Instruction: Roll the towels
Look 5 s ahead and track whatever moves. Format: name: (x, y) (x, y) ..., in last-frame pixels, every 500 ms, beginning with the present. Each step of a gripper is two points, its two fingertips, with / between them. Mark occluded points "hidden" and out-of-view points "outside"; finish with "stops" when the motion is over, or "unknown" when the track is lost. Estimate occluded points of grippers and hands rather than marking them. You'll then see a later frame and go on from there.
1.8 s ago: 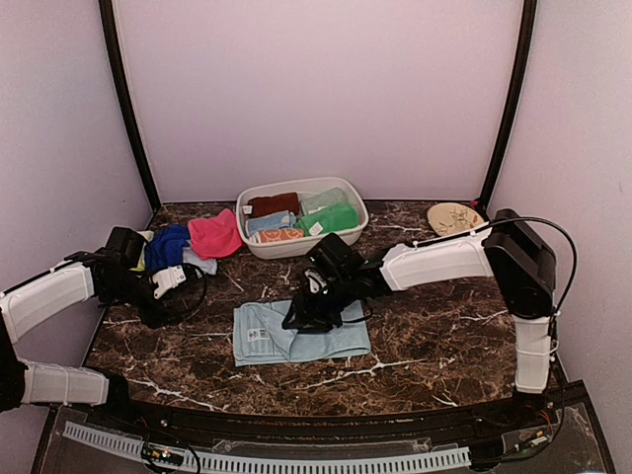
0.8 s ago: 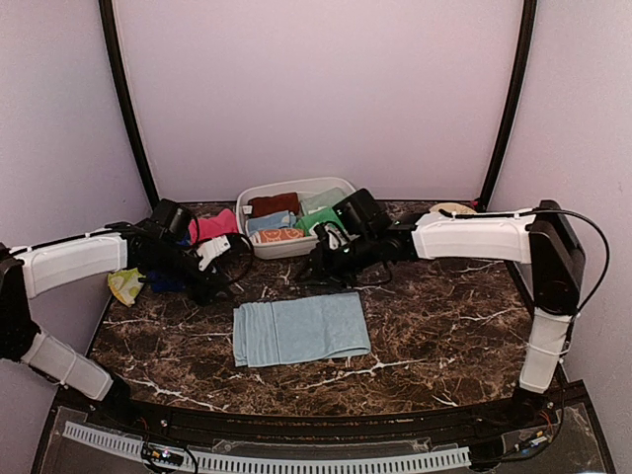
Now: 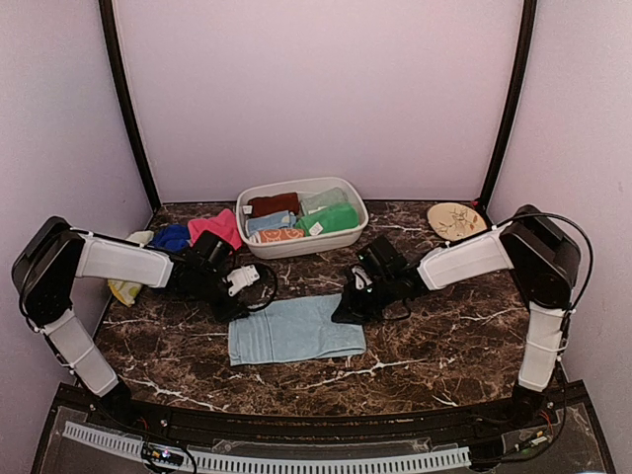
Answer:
light blue towel: (297, 330) (289, 327) (286, 325) (288, 323) (287, 322) (285, 336) (289, 340) (290, 340) (293, 338) (295, 334) (293, 332)
robot's left gripper: (237, 296)/(245, 314) (227, 266)/(240, 293) (229, 283)/(241, 313) (228, 286)/(240, 315) (224, 270)/(236, 303) (236, 278)/(247, 306) (266, 262)/(278, 293) (247, 234)/(261, 267) (244, 276)/(256, 305) (255, 258)/(267, 288) (226, 255)/(238, 288)
robot's right gripper: (334, 319)/(336, 320) (328, 326)/(331, 327) (310, 329)/(311, 330) (310, 352)/(313, 353) (330, 318)/(331, 319) (321, 363)/(322, 363) (313, 372)/(316, 371) (328, 295)/(367, 282) (346, 346)/(367, 308) (340, 394)/(336, 364) (321, 380)/(320, 378)

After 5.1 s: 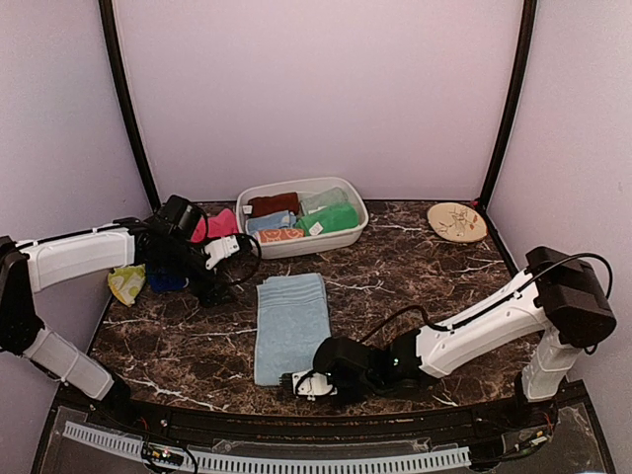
light blue towel: (292, 332) (288, 327) (286, 325) (286, 325) (287, 320) (287, 319) (287, 318) stops
robot's left gripper: (225, 265)/(236, 298) (227, 300)/(229, 335) (249, 335)/(242, 369) (259, 351)/(255, 367) (262, 354)/(262, 355) (258, 351)/(258, 351) (262, 350)/(262, 351) (261, 349)/(261, 349) (261, 349)/(261, 349) (261, 348)/(261, 349) (245, 324)/(245, 344)
robot's right gripper: (317, 375)/(317, 375) (298, 364)/(298, 364) (298, 367)/(298, 367) (296, 366)/(296, 366) (309, 359)/(313, 354) (328, 306)/(358, 278) (315, 383)/(325, 343) (299, 373)/(305, 348) (294, 361)/(300, 345) (297, 359)/(299, 353) (304, 342)/(304, 342)

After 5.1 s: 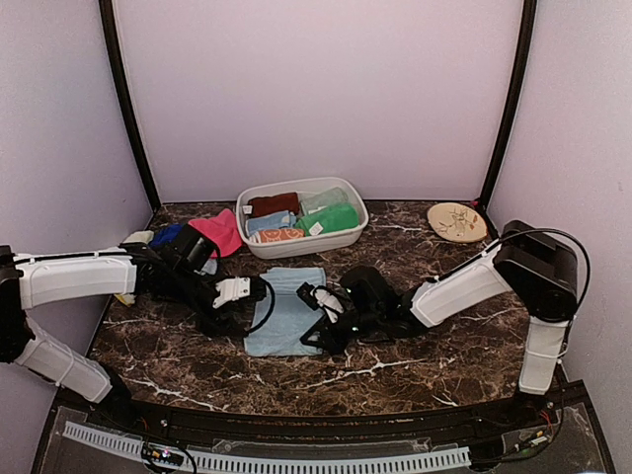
light blue towel: (287, 313) (288, 313) (289, 313) (285, 322) (279, 332) (279, 331) (279, 329) (279, 325) (278, 315) stops
robot's left gripper: (246, 313)/(245, 335) (266, 342)/(260, 365) (266, 345)/(264, 352) (264, 356)/(264, 358) (259, 367)/(258, 369) (262, 366)/(261, 367) (261, 365)/(261, 366) (240, 323)/(238, 338) (245, 325)/(241, 343) (264, 330)/(261, 348) (266, 341)/(266, 342)
robot's right gripper: (302, 341)/(302, 341) (299, 345)/(299, 345) (301, 346)/(302, 345) (333, 305)/(365, 284) (331, 375)/(344, 331) (302, 393)/(298, 363) (283, 375)/(281, 357) (282, 361)/(282, 359) (279, 343)/(279, 342) (280, 346)/(281, 345) (283, 343)/(289, 339)

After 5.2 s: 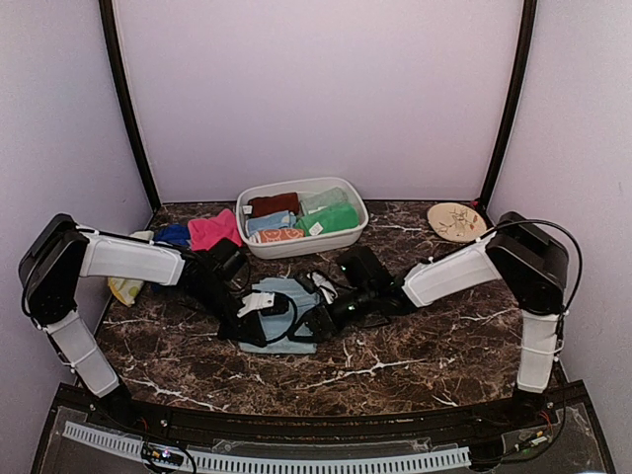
light blue towel: (281, 316) (277, 323) (275, 327) (275, 327) (274, 325) (272, 321) (275, 322) (278, 322) (281, 323) (283, 324) (281, 331)
robot's left gripper: (265, 344)/(265, 345) (258, 354)/(258, 355) (259, 348)/(259, 348) (259, 348)/(259, 348) (258, 341)/(258, 347) (231, 309)/(232, 323) (245, 331)/(243, 348) (262, 318)/(260, 337) (267, 329)/(266, 333) (268, 331)/(268, 333) (266, 340)/(266, 341)
robot's right gripper: (289, 336)/(305, 325) (356, 256)/(390, 251) (308, 382)/(314, 340) (277, 376)/(271, 350) (278, 357)/(276, 346) (274, 346)/(275, 342) (276, 335)/(277, 333) (280, 334)/(281, 333) (281, 334)/(283, 333) (302, 308)/(318, 296) (342, 270)/(373, 251)

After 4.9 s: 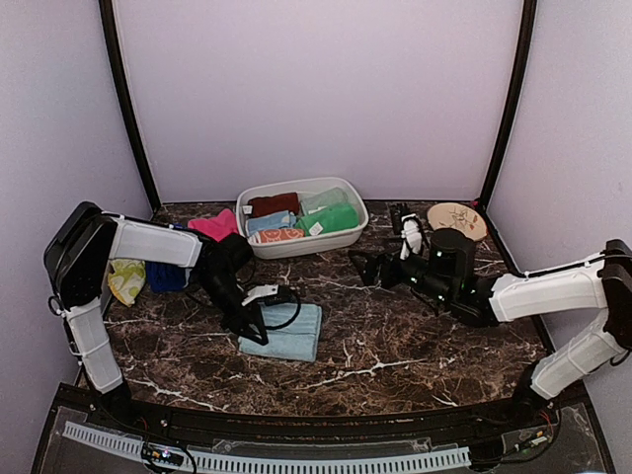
light blue towel: (281, 332) (281, 329) (280, 328) (276, 324) (274, 321) (277, 321) (280, 322) (282, 326) (280, 335) stops
robot's left gripper: (265, 341)/(265, 342) (267, 340)/(267, 341) (267, 340)/(267, 341) (252, 326)/(252, 337) (231, 313)/(232, 329) (244, 314)/(243, 333) (261, 311)/(260, 325) (267, 322)/(267, 325) (264, 334)/(264, 336) stops
robot's right gripper: (348, 254)/(379, 242) (300, 369)/(304, 328) (284, 361)/(281, 334) (280, 343)/(281, 335) (278, 336)/(280, 330) (279, 332)/(280, 330) (282, 329)/(284, 328) (295, 320)/(310, 306) (332, 281)/(363, 258) (309, 347)/(319, 303) (282, 360)/(278, 332)

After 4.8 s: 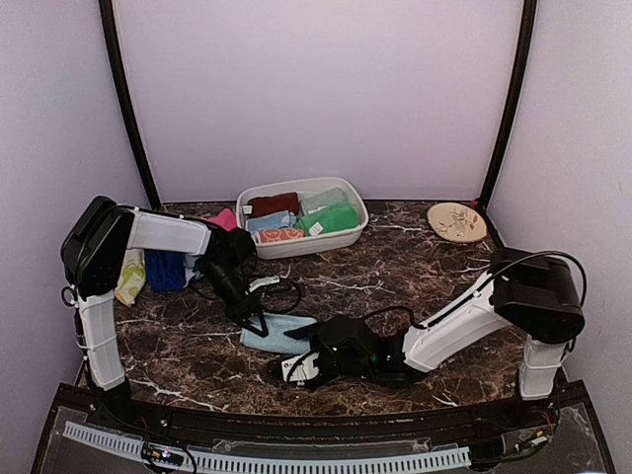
light blue towel: (279, 334) (275, 330) (271, 327) (270, 325) (276, 320) (280, 316) (283, 313) (282, 259) (278, 248) (277, 250) (285, 241)
robot's left gripper: (265, 334)/(265, 336) (257, 324)/(258, 334) (225, 301)/(228, 317) (254, 302)/(252, 327) (270, 304)/(267, 327) (273, 292)/(271, 317) (274, 294)/(274, 305) (275, 262)/(276, 268) (271, 248)/(273, 254) (270, 254)/(272, 260) (269, 258)/(271, 264)
robot's right gripper: (290, 366)/(286, 333) (276, 344)/(275, 331) (272, 337)/(273, 329) (267, 325)/(269, 321) (272, 317)/(273, 316) (274, 304)/(276, 305) (276, 299)/(277, 301) (313, 225)/(331, 221) (340, 200)/(367, 180) (291, 243)/(306, 213) (280, 246)/(284, 235)

